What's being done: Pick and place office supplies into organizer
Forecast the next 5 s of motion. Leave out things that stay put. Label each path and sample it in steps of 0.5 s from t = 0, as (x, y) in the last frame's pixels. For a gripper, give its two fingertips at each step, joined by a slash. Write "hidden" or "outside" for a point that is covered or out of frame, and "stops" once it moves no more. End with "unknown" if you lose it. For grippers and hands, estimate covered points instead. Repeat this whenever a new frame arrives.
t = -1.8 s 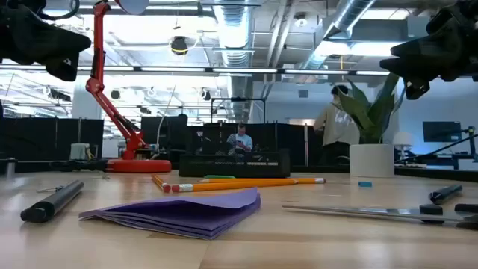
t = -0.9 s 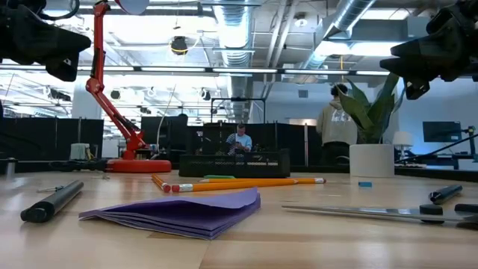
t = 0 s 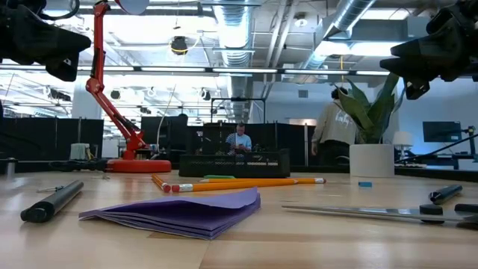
robot's left gripper: (87, 43)/(87, 43) (88, 43)/(87, 43) (88, 38)/(88, 38) (87, 32)/(87, 32) (96, 37)/(96, 37) (106, 52)/(103, 46) (106, 53)/(103, 46) (106, 56)/(103, 50) (106, 56)/(103, 50) (106, 57)/(103, 49) (105, 63)/(102, 56)
robot's right gripper: (390, 55)/(381, 65) (390, 55)/(381, 65) (389, 55)/(380, 65) (382, 39)/(375, 49) (381, 38)/(374, 48) (358, 25)/(350, 34) (318, 103)/(312, 109) (317, 157)/(311, 161) (311, 192)/(306, 193) (307, 196)/(306, 196) (289, 191)/(289, 191)

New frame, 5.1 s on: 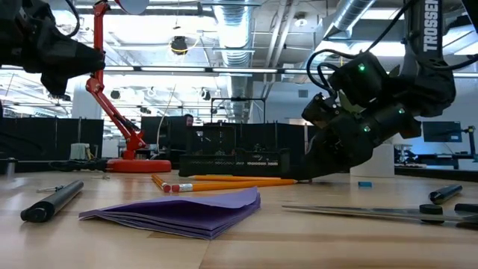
robot's left gripper: (105, 65)/(103, 57) (121, 28)/(119, 19) (169, 45)/(168, 40) (195, 117)/(194, 114) (197, 159)/(197, 159) (196, 185)/(197, 187) (189, 192)/(190, 192) (199, 184)/(199, 184) (207, 179)/(207, 179) stops
robot's right gripper: (288, 190)/(287, 190) (287, 190)/(287, 190) (284, 189)/(284, 189) (284, 188)/(284, 188) (283, 186)/(283, 186) (283, 186)/(283, 186) (282, 185)/(282, 185) (280, 178)/(279, 178) (265, 151)/(265, 151) (270, 162)/(269, 163) (282, 188)/(279, 186)

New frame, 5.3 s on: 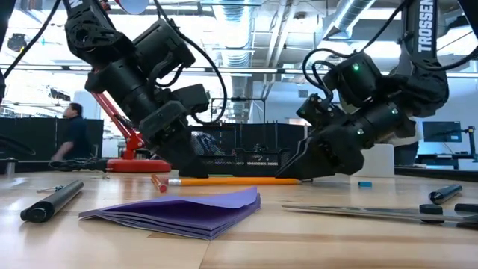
yellow pencil: (250, 179) (249, 179) (247, 179) (246, 179) (249, 180) (252, 181) (251, 180) (253, 126) (255, 59) (211, 53) (173, 87)
black mesh desk organizer: (232, 155) (231, 155) (222, 155) (205, 155) stops
robot's left gripper: (194, 188)/(195, 189) (192, 190)/(192, 191) (203, 171)/(204, 171) (200, 108)/(202, 107) (190, 115)/(191, 114) (189, 115)/(190, 115) (187, 114)/(190, 114) (188, 112)/(190, 112) (167, 38)/(171, 37) (153, 26)/(157, 26) (151, 24)/(155, 23)
robot's right gripper: (276, 181)/(275, 179) (272, 190)/(270, 189) (261, 193)/(259, 192) (237, 196)/(236, 195) (240, 200)/(240, 199) (236, 192)/(236, 192) (229, 183)/(229, 183) (217, 128)/(217, 128) (238, 51)/(238, 51) (200, 43)/(200, 44) (169, 73)/(169, 74)

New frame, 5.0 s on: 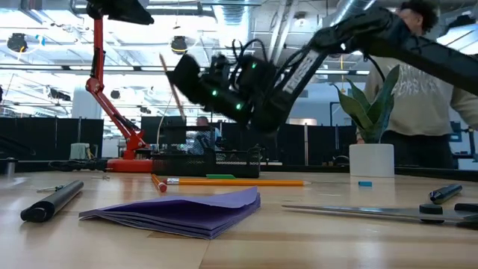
yellow pencil: (173, 87) (151, 127) (134, 159) (133, 160) (133, 161) (132, 161) (132, 161) (132, 161) (132, 160) (132, 159) (141, 146)
robot's left gripper: (151, 24)/(155, 23) (147, 22)/(151, 21) (146, 28)/(149, 27) (126, 71)/(129, 71) (104, 132)/(115, 131) (119, 141)/(131, 134) (119, 155)/(131, 148) (126, 164)/(138, 158) (131, 170)/(144, 164) (139, 171)/(141, 170) (166, 147)/(166, 146)
robot's right gripper: (169, 73)/(169, 74) (166, 87)/(166, 87) (159, 86)/(160, 87) (148, 71)/(155, 74) (175, 72)/(180, 74) (187, 86)/(192, 86) (188, 87)/(193, 87) (188, 87)/(193, 88) (188, 87)/(193, 88) (188, 88)/(194, 88) (196, 92)/(201, 92)

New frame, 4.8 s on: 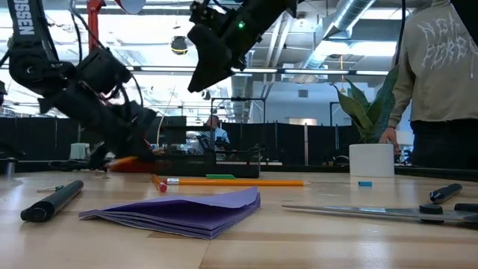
yellow pencil: (132, 158) (151, 122) (163, 80) (201, 91) (224, 109) (222, 121) (219, 129) (217, 133) stops
robot's left gripper: (158, 160)/(159, 160) (165, 125)/(165, 125) (173, 82)/(173, 82) (226, 93)/(226, 93) (232, 117)/(232, 117) (232, 125)/(233, 125) (229, 125)/(234, 125) (227, 120)/(235, 120) (210, 73)/(218, 71) (175, 83)/(175, 75) (193, 136)/(194, 132)
robot's right gripper: (190, 90)/(196, 90) (202, 90)/(206, 88) (216, 32)/(220, 33) (260, 32)/(262, 39) (260, 15)/(261, 24) (258, 17)/(259, 26) (258, 17)/(259, 25) (259, 17)/(259, 25) (271, 37)/(271, 45) (300, 144)/(296, 144) (272, 153)/(270, 152)

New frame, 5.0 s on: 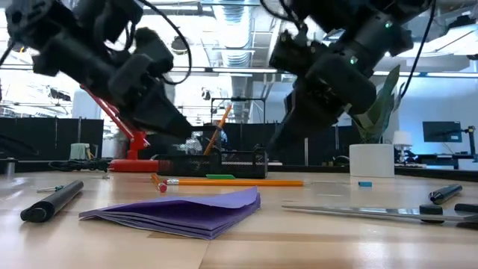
yellow pencil: (235, 182) (235, 182) (235, 182) (234, 182) (231, 182) (232, 174) (225, 115) (198, 73) (183, 48) (181, 37) (177, 32)
robot's left gripper: (193, 136)/(194, 132) (215, 159)/(216, 155) (202, 174)/(202, 173) (203, 196)/(205, 197) (203, 197)/(204, 197) (214, 177)/(215, 177) (218, 116)/(218, 116) (179, 65)/(180, 65) (173, 60)/(173, 60) (172, 32)/(173, 32) (171, 29)/(171, 29)
robot's right gripper: (272, 153)/(270, 152) (276, 140)/(275, 141) (275, 78)/(273, 82) (278, 75)/(275, 80) (278, 75)/(275, 80) (270, 82)/(270, 87) (250, 35)/(250, 42) outside outside (221, 35)/(224, 42) (231, 15)/(230, 24)

